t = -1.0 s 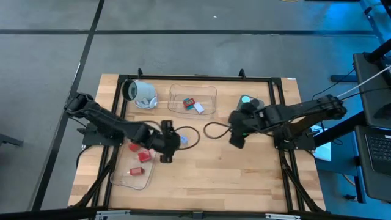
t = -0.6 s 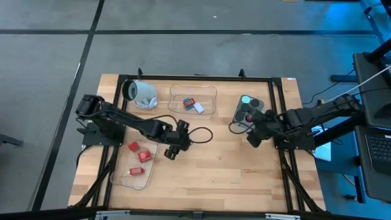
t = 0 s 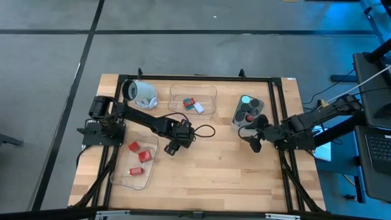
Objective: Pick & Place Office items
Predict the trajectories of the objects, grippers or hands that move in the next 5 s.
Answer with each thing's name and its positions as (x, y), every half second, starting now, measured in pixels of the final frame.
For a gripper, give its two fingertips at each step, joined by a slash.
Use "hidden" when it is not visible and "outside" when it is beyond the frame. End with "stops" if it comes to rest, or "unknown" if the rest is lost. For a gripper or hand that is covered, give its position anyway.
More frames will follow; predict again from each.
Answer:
robot's left gripper: (186, 136)/(181, 144) (185, 138)/(182, 143) (185, 138)/(184, 143) (159, 138)/(160, 142) (142, 144)/(144, 148) (143, 145)/(146, 148) (142, 143)/(146, 147) (143, 145)/(147, 150) (151, 150)/(151, 158) (152, 134)/(152, 142) (144, 129)/(142, 136)
robot's right gripper: (242, 138)/(246, 128) (238, 140)/(241, 130) (238, 134)/(242, 125) (235, 141)/(236, 130) stops

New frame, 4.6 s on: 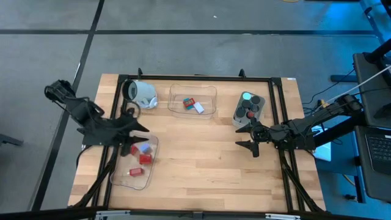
robot's left gripper: (150, 131)/(150, 139) (143, 129)/(140, 137) (143, 131)/(140, 138) (149, 136)/(146, 142) (150, 128)/(150, 135) (151, 126)/(150, 133) (151, 126)/(150, 133) (152, 121)/(152, 128) (147, 97)/(150, 102) (144, 92)/(148, 97) (144, 92)/(148, 97)
robot's right gripper: (235, 143)/(236, 132) (235, 143)/(236, 132) (239, 140)/(238, 129) (244, 136)/(242, 125) (251, 123)/(248, 114) (261, 108)/(258, 100) (262, 95)/(263, 89) (269, 83)/(273, 80) (271, 80)/(276, 78) (260, 87)/(267, 85) (260, 87)/(267, 85)

